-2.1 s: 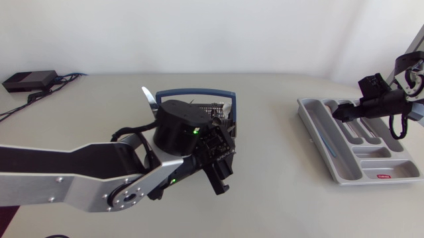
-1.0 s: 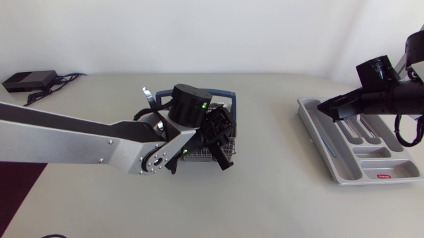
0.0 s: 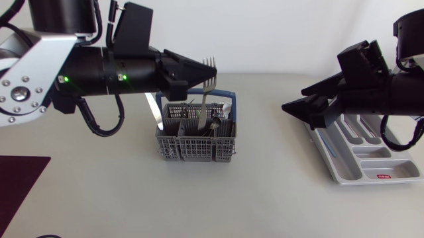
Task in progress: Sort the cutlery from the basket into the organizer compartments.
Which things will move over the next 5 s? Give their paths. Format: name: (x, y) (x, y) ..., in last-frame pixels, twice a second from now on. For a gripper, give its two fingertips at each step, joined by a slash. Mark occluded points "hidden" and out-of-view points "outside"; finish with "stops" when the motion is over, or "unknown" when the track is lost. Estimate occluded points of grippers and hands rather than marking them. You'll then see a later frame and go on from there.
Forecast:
silver fork: (206, 94) (217, 98) (227, 101) (239, 105) (257, 105) (287, 106) (338, 106) (361, 110) (360, 118) (356, 124) (354, 124)
robot's left gripper: (217, 79)/(217, 79) (240, 78)/(240, 78) (245, 75)/(245, 75) (245, 76)/(245, 76) (236, 67)/(244, 62) (179, 51)/(198, 50) (142, 78)/(161, 88) (132, 92)/(151, 103) (127, 97)/(146, 109) (126, 104)/(146, 116) (129, 108)/(147, 120)
robot's right gripper: (280, 109)/(300, 94) (244, 119)/(261, 99) (228, 119)/(238, 105) (226, 118)/(229, 114) (228, 122)/(228, 121) (296, 104)/(296, 104) (344, 104)/(344, 104) (363, 111)/(363, 111) (358, 119)/(358, 119) (351, 124)/(360, 123) (348, 104)/(373, 100)

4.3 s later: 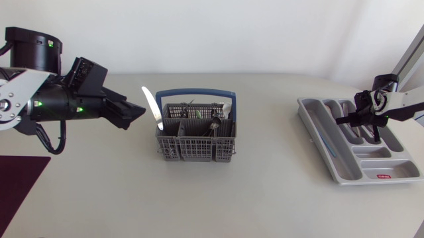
silver table knife: (158, 122) (158, 122) (158, 122) (158, 122) (159, 122) (160, 123) (160, 116) (160, 91) (178, 92) (209, 103) (215, 110)
robot's left gripper: (127, 104)/(147, 116) (125, 105)/(144, 117) (142, 116)/(155, 126) (151, 112)/(162, 121) (158, 112)/(164, 117) (161, 113)/(162, 114) (160, 113)/(160, 113) (149, 67)/(149, 67) (177, 80)/(177, 80) (207, 87)/(207, 87) (213, 90)/(213, 90)
robot's right gripper: (354, 123)/(357, 123) (352, 111)/(372, 108) (330, 100)/(357, 93) (309, 105)/(336, 96) (304, 106)/(331, 96) (302, 108)/(328, 98) (294, 109)/(320, 97) (255, 110)/(281, 90) (227, 126)/(246, 103) (220, 156)/(233, 129) (221, 155)/(226, 141)

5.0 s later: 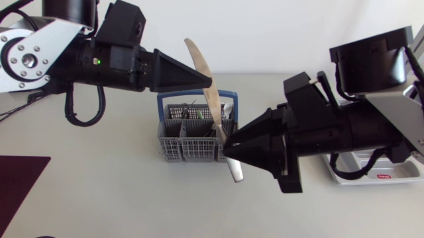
silver table knife: (215, 110) (217, 130) (220, 151) (221, 167) (221, 180) (219, 179) stops
robot's left gripper: (213, 90)/(213, 90) (213, 90)/(213, 89) (193, 98)/(194, 98) (195, 177)/(195, 177) (201, 213)/(201, 213) (217, 196)/(218, 197) (223, 185)/(223, 186) (220, 185)/(221, 186) (219, 189)/(220, 190) (215, 190)/(216, 192) (211, 180)/(212, 181)
robot's right gripper: (221, 155)/(226, 141) (221, 158)/(221, 156) (232, 166)/(232, 165) (223, 183)/(232, 172) (223, 188)/(234, 177) (234, 187)/(246, 173) (240, 187)/(252, 172) (241, 189)/(253, 174) (243, 191)/(255, 176) (245, 194)/(257, 178) (246, 195)/(258, 179)

